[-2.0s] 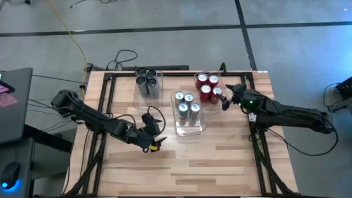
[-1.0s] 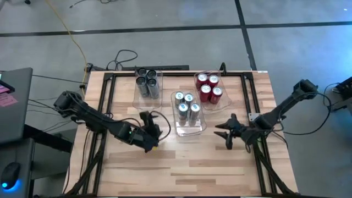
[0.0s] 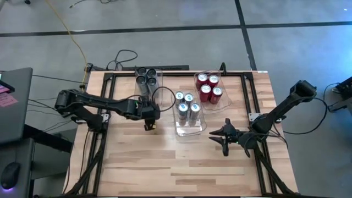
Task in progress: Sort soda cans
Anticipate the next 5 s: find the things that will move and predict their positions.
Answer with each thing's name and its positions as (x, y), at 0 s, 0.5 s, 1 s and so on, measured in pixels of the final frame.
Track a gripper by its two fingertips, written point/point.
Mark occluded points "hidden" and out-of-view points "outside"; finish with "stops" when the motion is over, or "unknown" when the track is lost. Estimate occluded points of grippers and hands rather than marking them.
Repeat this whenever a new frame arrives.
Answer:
clear tray for black cans: (148, 90) (148, 89) (148, 92) (149, 94) (149, 97) (151, 109) (153, 114) stops
black can: (144, 78) (144, 77) (144, 80) (144, 82) (144, 85) (147, 95) (148, 100) stops
black can: (153, 79) (153, 79) (153, 81) (153, 84) (153, 86) (156, 97) (158, 102) stops
black can: (143, 86) (143, 85) (143, 88) (143, 90) (144, 93) (146, 105) (148, 110) stops
black can: (153, 87) (153, 87) (154, 89) (154, 92) (155, 95) (157, 106) (159, 111) stops
robot's left gripper: (153, 107)/(155, 115) (154, 105)/(155, 114) (153, 104)/(154, 112) (153, 109)/(153, 111) (155, 115)/(155, 116) (158, 128)/(158, 129) (160, 134)/(160, 135) (161, 133)/(161, 135) (159, 126)/(159, 128) (150, 118)/(150, 120) (148, 118)/(149, 121)
robot's right gripper: (208, 138)/(209, 133) (209, 139)/(209, 134) (208, 139)/(209, 135) (205, 131)/(206, 127) (205, 132)/(206, 128) (205, 132)/(206, 128) (205, 132)/(206, 128) (207, 130)/(208, 126) (211, 123)/(212, 122) (201, 124)/(201, 123) (196, 122)/(196, 121)

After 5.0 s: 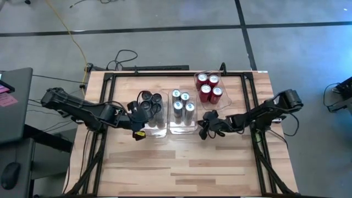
clear tray for red cans: (212, 92) (212, 92) (212, 91) (211, 91) (212, 91) (219, 96) (218, 104) (214, 110) stops
red can: (201, 83) (201, 82) (201, 82) (201, 82) (201, 82) (214, 85) (212, 92) (206, 98) stops
red can: (212, 84) (212, 83) (212, 83) (212, 83) (212, 83) (224, 90) (222, 97) (217, 102) stops
red can: (205, 93) (205, 93) (205, 93) (205, 93) (205, 93) (212, 96) (211, 104) (207, 110) (205, 111) stops
red can: (216, 96) (216, 95) (216, 95) (215, 95) (215, 96) (222, 101) (221, 109) (217, 115) stops
robot's left gripper: (148, 118)/(149, 121) (147, 117)/(148, 120) (148, 116)/(148, 118) (148, 115)/(148, 118) (145, 116)/(146, 118) (145, 116)/(145, 118) (145, 116)/(145, 118) (145, 116)/(145, 118) (145, 116)/(145, 118) (145, 116)/(145, 118) (141, 109)/(142, 111)
robot's right gripper: (196, 122)/(196, 121) (203, 122)/(203, 122) (212, 111)/(213, 109) (209, 114)/(211, 104) (210, 110)/(211, 105) (210, 114)/(210, 113) (211, 124)/(211, 123) (209, 133)/(209, 132) (203, 132)/(203, 131) (206, 133)/(205, 128) (204, 128)/(203, 119)

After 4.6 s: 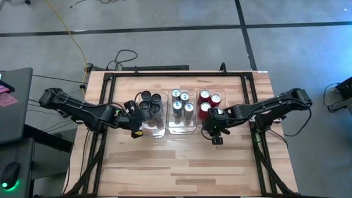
robot's left gripper: (145, 116)/(145, 118) (139, 106)/(139, 108) (129, 102)/(129, 102) (128, 104)/(128, 104) (128, 103)/(128, 103) (131, 105)/(131, 105) (135, 106)/(135, 106) (137, 106)/(137, 106) stops
robot's right gripper: (206, 133)/(205, 127) (206, 122)/(206, 113) (220, 105)/(220, 105) (233, 101)/(233, 101) (233, 103)/(233, 103) (226, 105)/(226, 105) (224, 107)/(224, 107) (221, 106)/(221, 106) (221, 107)/(221, 107) stops

